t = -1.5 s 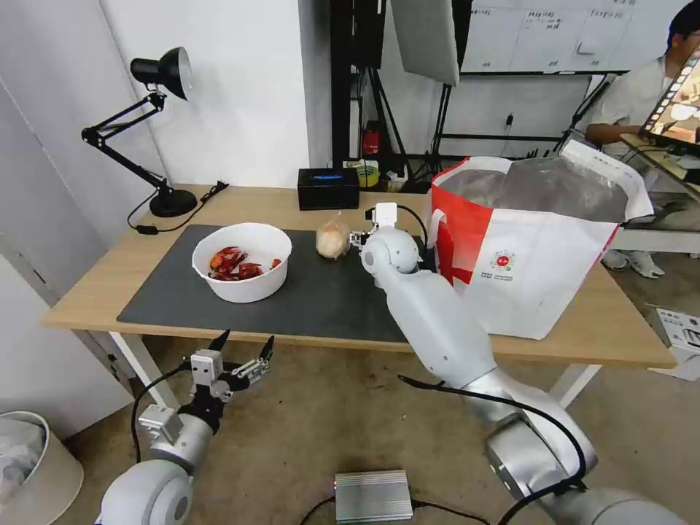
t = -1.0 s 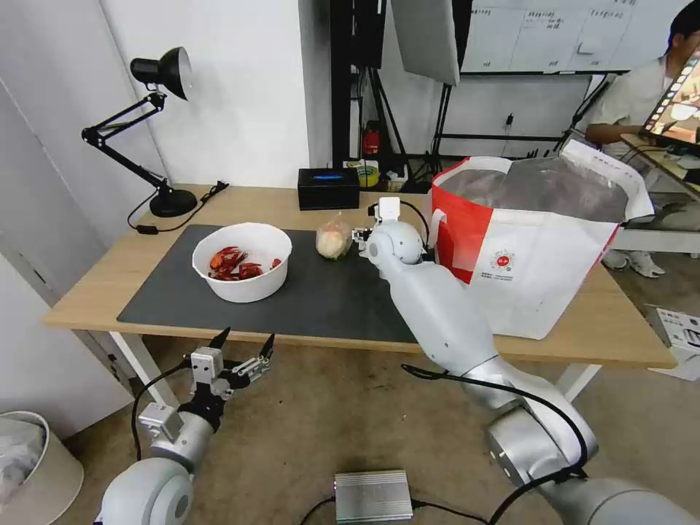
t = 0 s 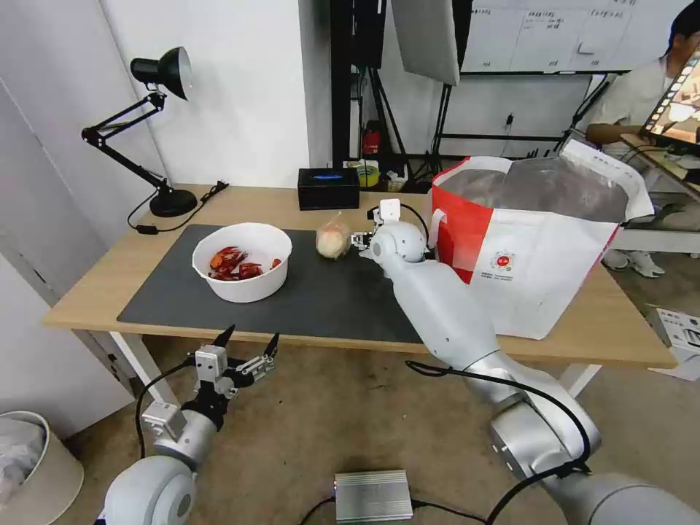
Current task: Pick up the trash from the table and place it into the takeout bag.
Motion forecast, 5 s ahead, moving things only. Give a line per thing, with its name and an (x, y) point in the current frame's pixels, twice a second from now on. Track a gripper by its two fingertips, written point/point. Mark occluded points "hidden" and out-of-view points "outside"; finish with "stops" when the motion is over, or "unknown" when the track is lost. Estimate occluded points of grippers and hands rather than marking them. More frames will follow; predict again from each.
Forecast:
crumpled white tissue: hidden hidden hidden (369, 245) (369, 245) (370, 244) (376, 239) (383, 227) (382, 215) (370, 217) (359, 223)
robot's right gripper: (395, 235)/(359, 236) (396, 237)/(359, 239) (393, 240)/(357, 243) (389, 241)/(356, 244) (384, 243)/(365, 245) (376, 246)/(376, 246) (382, 244)/(382, 244) (393, 230)/(393, 230) (393, 213)/(393, 213) (377, 221)/(377, 221) (365, 225)/(365, 225)

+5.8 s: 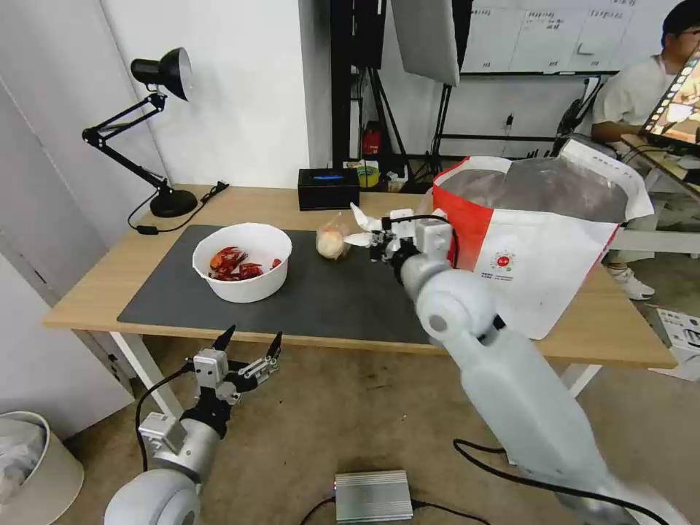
crumpled white tissue: (362, 226) (405, 195) (467, 159) (505, 165) hidden hidden hidden hidden hidden hidden hidden
robot's right gripper: (373, 230)/(373, 230) (421, 193)/(421, 193) (484, 151)/(483, 151) (522, 167)/(521, 167) (534, 187)/(533, 187) (539, 188)/(523, 184) (559, 186)/(513, 176) (554, 182)/(502, 172) (521, 150)/(468, 147) (477, 214)/(423, 222) (476, 285)/(425, 293)

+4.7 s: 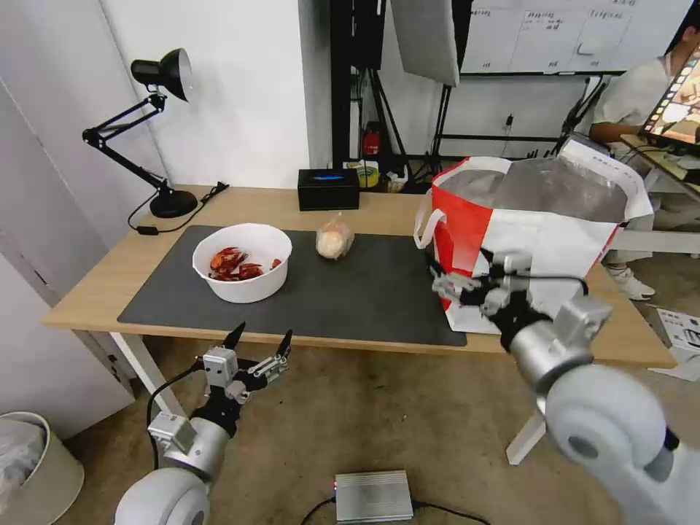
robot's right gripper: (480, 247)/(427, 254) (474, 296)/(424, 306) (474, 332)/(424, 340) (470, 341)/(420, 348) (470, 336)/(420, 345) (461, 319)/(413, 327) (430, 260)/(384, 272) (385, 226)/(343, 236) (371, 213)/(333, 219) (360, 222)/(325, 228) (352, 226)/(318, 233)

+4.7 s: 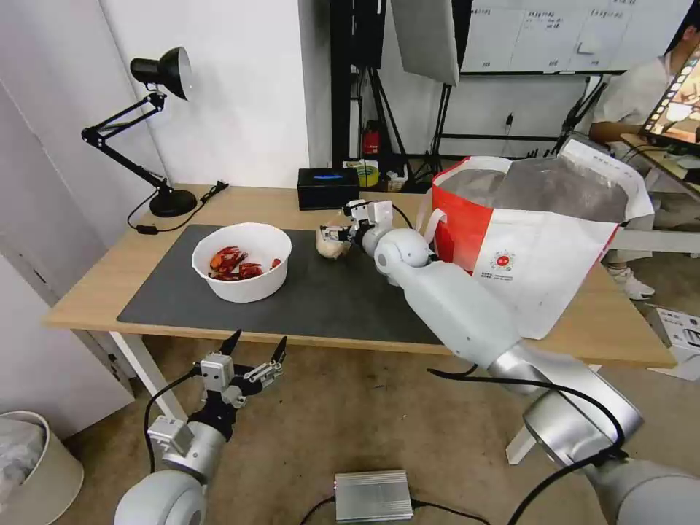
bun in clear plastic wrap: (334, 238) (334, 238) (334, 238) (335, 237) (337, 235) (348, 217) (368, 177) (427, 168) (496, 168) (533, 176) (526, 187)
robot's left gripper: (238, 333)/(285, 339) (241, 333)/(287, 339) (244, 335)/(291, 341) (246, 335)/(293, 342) (246, 335)/(292, 342) (243, 333)/(290, 340) (239, 335)/(287, 342) (241, 338)/(290, 345) (249, 338)/(298, 346) stops
robot's right gripper: (358, 221)/(323, 228) (349, 230)/(316, 237) (347, 238)/(314, 245) (344, 242)/(321, 247) (338, 242)/(332, 243) (350, 221)/(348, 221) (355, 197)/(353, 197) (449, 132)/(447, 132) (523, 156)/(521, 156) (527, 185)/(526, 185) (520, 201)/(508, 198)

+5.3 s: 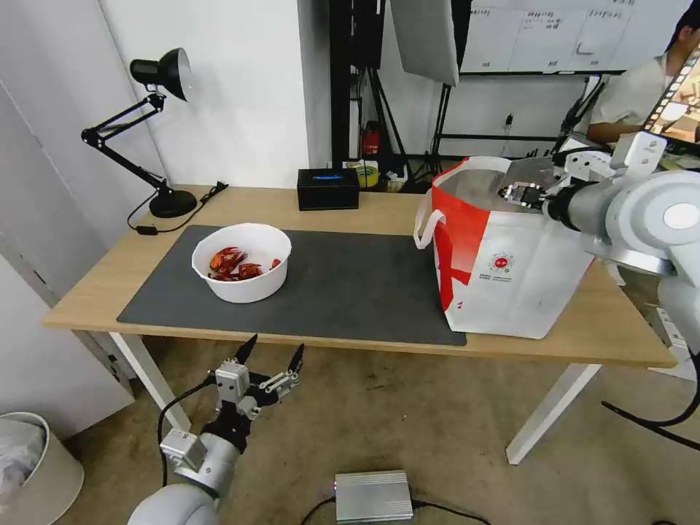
robot's left gripper: (255, 338)/(303, 347) (254, 337)/(303, 346) (249, 334)/(298, 342) (240, 332)/(289, 339) (243, 336)/(291, 344) (246, 336)/(294, 345) (246, 335)/(294, 344) (247, 335)/(295, 344) (246, 337)/(294, 346) (224, 315)/(273, 320) (173, 266)/(222, 263)
robot's right gripper: (530, 201)/(502, 192) (548, 200)/(499, 185) (542, 152)/(484, 153) (480, 215)/(427, 232) (467, 302)/(418, 319) (474, 328)/(424, 343) (470, 350)/(420, 364) (468, 359)/(418, 373) stops

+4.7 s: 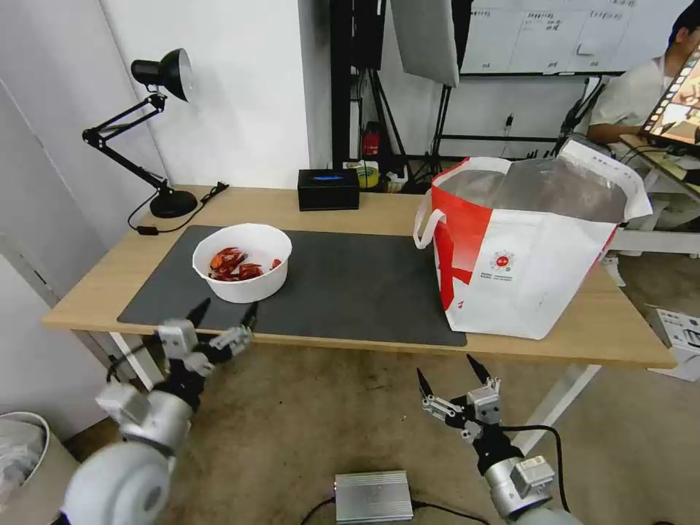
white bowl of crayfish shells: (243, 261) (243, 261) (243, 261) (243, 261) (243, 261) (246, 265) (248, 268) (256, 262) (287, 215) (325, 194) (370, 161)
robot's left gripper: (203, 299)/(252, 299) (164, 245)/(210, 239) (165, 261)/(208, 255) (173, 264)/(212, 254) (184, 269)/(223, 260) (186, 274)/(220, 267) (195, 272)/(207, 270) (217, 257)/(217, 257) (236, 203)/(236, 203) (274, 179)/(275, 179) (309, 153)/(309, 153)

